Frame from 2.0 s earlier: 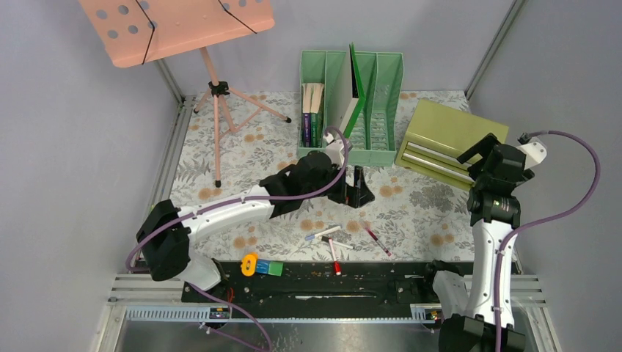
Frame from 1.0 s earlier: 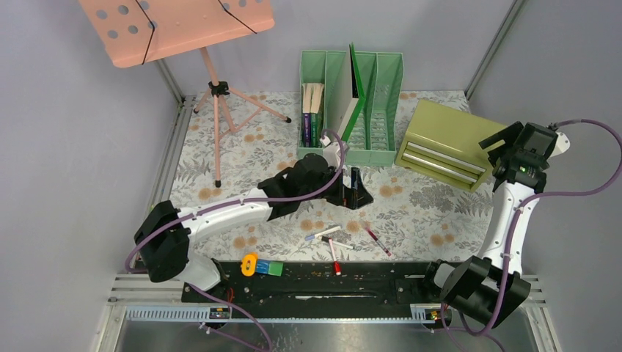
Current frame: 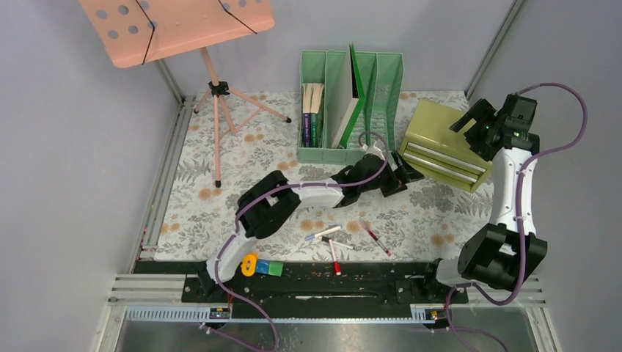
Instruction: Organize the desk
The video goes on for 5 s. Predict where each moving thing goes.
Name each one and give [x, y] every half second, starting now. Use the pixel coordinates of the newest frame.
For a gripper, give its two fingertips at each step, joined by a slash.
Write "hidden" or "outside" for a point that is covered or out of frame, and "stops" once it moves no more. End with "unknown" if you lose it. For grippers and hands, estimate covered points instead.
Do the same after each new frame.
robot's left gripper: [406, 185]/[422, 175] [416, 178]/[427, 168] [420, 169]/[427, 161] [420, 162]/[425, 156] [415, 164]/[422, 157] [407, 168]/[415, 161] [405, 163]/[413, 154] [410, 157]/[416, 150] stops

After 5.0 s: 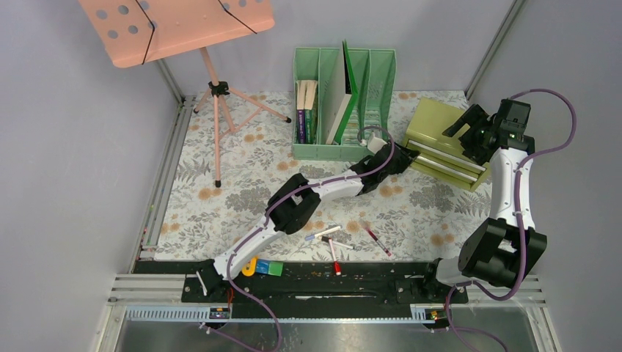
robot's left gripper: [414, 156]/[417, 153] [410, 163]/[412, 161] [410, 166]/[414, 162] [422, 170]/[427, 163] [422, 171]/[428, 163] [424, 167]/[425, 165] [423, 167]/[425, 165] [413, 168]/[414, 167] [391, 175]/[395, 171] [386, 157]/[391, 151] [392, 164]/[398, 157]

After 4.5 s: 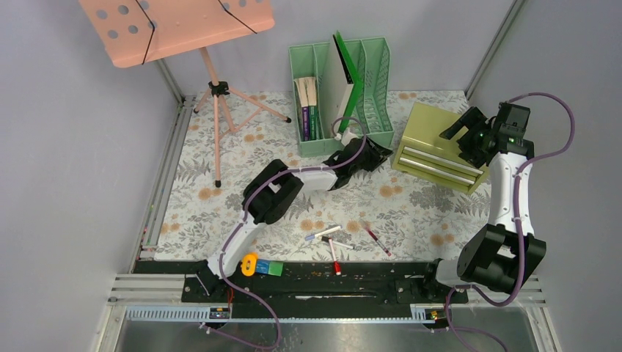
robot's left gripper: [386, 157]/[391, 151] [393, 165]/[398, 157] [400, 188]/[406, 182] [422, 167]/[426, 162] [410, 163]/[414, 158] [394, 148]/[399, 140] [415, 165]/[418, 159] [412, 162]/[415, 155] [413, 157]/[415, 149] [414, 151]/[416, 147] [414, 152]/[415, 149]

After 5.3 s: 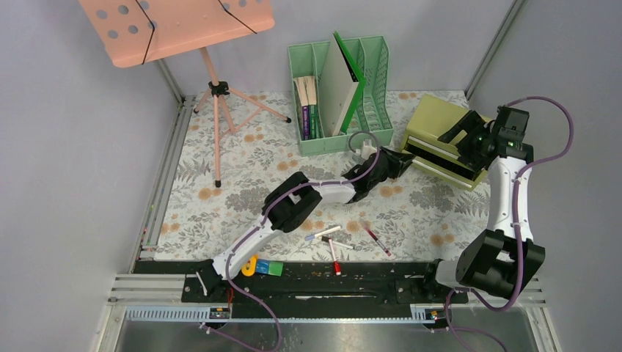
robot's left gripper: [411, 157]/[412, 154] [405, 167]/[406, 164] [402, 171]/[403, 169] [394, 182]/[401, 169] [391, 181]/[402, 165] [359, 181]/[375, 169] [300, 176]/[325, 172] [283, 189]/[307, 186] [273, 185]/[296, 178] [267, 195]/[291, 185] [266, 197]/[290, 188]
robot's right gripper: [439, 138]/[458, 157] [439, 139]/[458, 158] [438, 140]/[456, 159] [435, 138]/[452, 157] [431, 137]/[447, 157] [409, 150]/[425, 168] [377, 182]/[398, 194] [364, 212]/[387, 217] [364, 226]/[382, 226] [367, 231]/[373, 230] [370, 229]/[370, 229]

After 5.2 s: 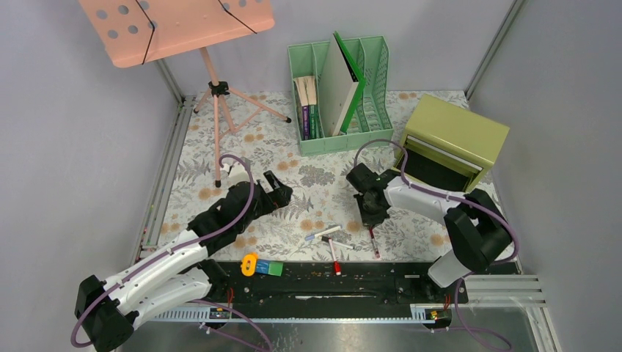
thin red pen: [373, 239] [375, 226] [377, 211] [387, 196] [405, 181] [422, 172] [431, 174] [433, 182] stops
robot's left gripper: [266, 197]/[290, 188] [271, 197]/[294, 189] [273, 195]/[297, 188] [272, 194]/[295, 187] [270, 194]/[293, 186] [266, 195]/[288, 187] [262, 195]/[283, 187] [260, 195]/[280, 185] [259, 197]/[276, 187] [261, 201]/[279, 189] [263, 206]/[282, 194]
robot's right gripper: [370, 227]/[370, 227] [374, 203]/[374, 203] [378, 195]/[378, 195] [392, 185]/[392, 185] [412, 174]/[412, 174] [434, 170]/[434, 170] [447, 175]/[447, 175] [455, 164]/[451, 181] [445, 156]/[441, 181] [420, 161]/[422, 186] [390, 180]/[406, 198]

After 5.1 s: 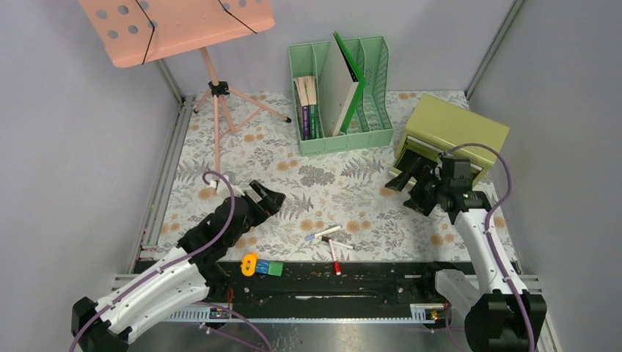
white marker with red cap: [334, 257] [334, 257] [334, 257] [334, 257] [334, 257] [334, 259] [331, 255] [334, 240] [354, 223] [379, 206] [403, 192]
robot's left gripper: [263, 207]/[283, 195] [262, 212]/[283, 199] [256, 219]/[280, 206] [254, 220]/[278, 206] [253, 218]/[276, 205] [252, 219]/[275, 205] [251, 217]/[274, 203] [251, 217]/[273, 202] [250, 218]/[272, 203] [248, 218]/[271, 206] [245, 210]/[271, 204]
robot's right gripper: [386, 185]/[403, 202] [363, 220]/[384, 228] [347, 239]/[364, 236] [331, 252]/[341, 248] [328, 255]/[335, 251] [329, 255]/[331, 254] [327, 250]/[328, 249] [327, 237]/[329, 236] [345, 222]/[347, 221] [377, 199]/[379, 200] [404, 185]/[405, 186]

